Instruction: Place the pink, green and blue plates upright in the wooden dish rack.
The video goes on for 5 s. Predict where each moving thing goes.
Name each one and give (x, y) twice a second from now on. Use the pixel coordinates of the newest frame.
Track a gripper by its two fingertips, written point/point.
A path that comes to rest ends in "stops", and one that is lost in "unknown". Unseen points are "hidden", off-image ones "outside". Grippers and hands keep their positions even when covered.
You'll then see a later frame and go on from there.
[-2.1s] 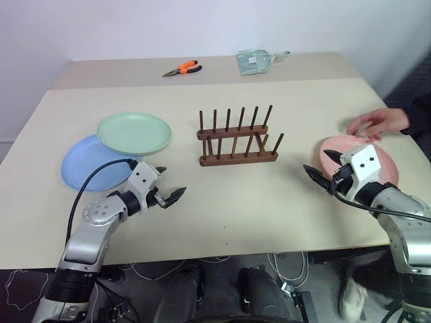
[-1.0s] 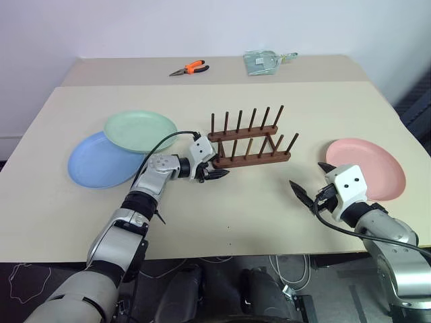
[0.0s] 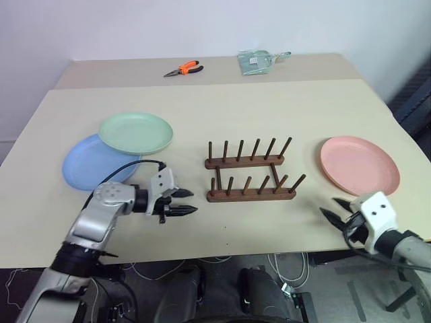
wooden dish rack: (251, 174) (251, 166) (246, 146) (246, 146) (246, 146) (247, 146) (247, 146) (249, 146) (251, 146) (251, 146) (247, 146)
pink plate: (360, 167) (360, 167) (360, 167) (362, 164) (346, 148) (316, 132) (289, 122) (291, 122) (293, 122) (293, 122) (289, 121)
green plate: (136, 133) (137, 133) (136, 134) (136, 134) (136, 134) (137, 133) (137, 133) (139, 132) (141, 131) (168, 95) (218, 78)
left gripper: (198, 209)/(194, 194) (227, 196)/(224, 193) (221, 173)/(218, 170) (235, 184)/(233, 182) (233, 183)/(231, 180) (230, 183)/(227, 177) (230, 185)/(220, 170) (182, 162)/(175, 155) (135, 139)/(131, 140) (142, 104)/(139, 105) (182, 70)/(180, 73)
right gripper: (319, 207)/(333, 198) (273, 191)/(279, 189) (292, 176)/(303, 168) (345, 181)/(349, 178) (331, 155)/(336, 151) (310, 128)/(319, 123) (301, 100)/(317, 94) (275, 120)/(293, 100) (248, 139)/(269, 106) (235, 149)/(254, 111) (220, 135)/(225, 115)

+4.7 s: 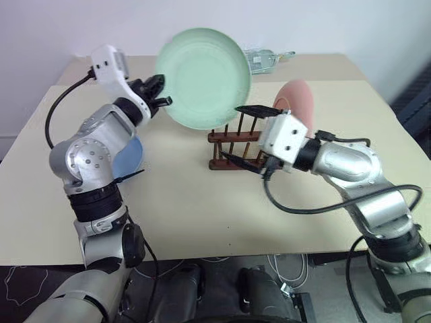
wooden dish rack: (249, 146) (245, 145) (244, 145) (242, 145) (240, 145) (240, 145) (245, 145) (246, 145) (243, 145) (241, 144) (239, 144)
pink plate: (292, 122) (287, 120) (285, 120) (283, 120) (281, 120) (281, 120) (286, 121) (288, 121) (285, 120) (282, 120) (279, 119)
green plate: (203, 79) (228, 78) (238, 80) (246, 91) (254, 121) (249, 121) (253, 122) (255, 122) (252, 121) (249, 121) (247, 120)
blue plate: (105, 159) (100, 161) (98, 162) (96, 163) (94, 164) (94, 164) (99, 161) (121, 141) (167, 94) (195, 60) (195, 58)
left gripper: (164, 75)/(162, 79) (195, 66)/(193, 69) (197, 116)/(187, 110) (200, 160)/(185, 146) (209, 173)/(190, 154) (148, 126)/(121, 131) (99, 160)/(91, 171) (96, 152)/(93, 158) (130, 93)/(127, 96) (122, 34)/(108, 38) (105, 62)/(80, 64)
right gripper: (219, 152)/(234, 108) (221, 124)/(220, 120) (232, 105)/(235, 103) (242, 93)/(248, 93) (242, 106)/(265, 101) (225, 117)/(248, 77) (204, 142)/(220, 98) (201, 148)/(214, 107) (196, 139)/(203, 110) (190, 124)/(192, 110) (190, 101)/(192, 98)

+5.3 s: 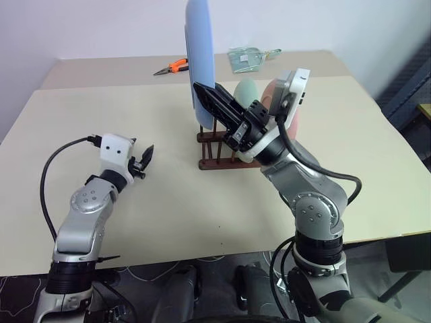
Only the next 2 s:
wooden dish rack: (238, 144) (239, 144) (241, 144) (247, 145) (245, 145)
pink plate: (278, 119) (279, 119) (282, 120) (290, 122) (288, 120)
green plate: (246, 120) (247, 120) (250, 121) (256, 122) (254, 121)
blue plate: (200, 59) (213, 102) (215, 122) (221, 122) (220, 122)
left gripper: (154, 145)/(136, 139) (164, 155)/(147, 147) (171, 154)/(154, 146) (180, 150)/(164, 142) (183, 161)/(168, 152)
right gripper: (193, 83)/(199, 83) (206, 104)/(211, 104) (212, 103)/(233, 93) (271, 120)/(293, 95) (319, 158)/(341, 142)

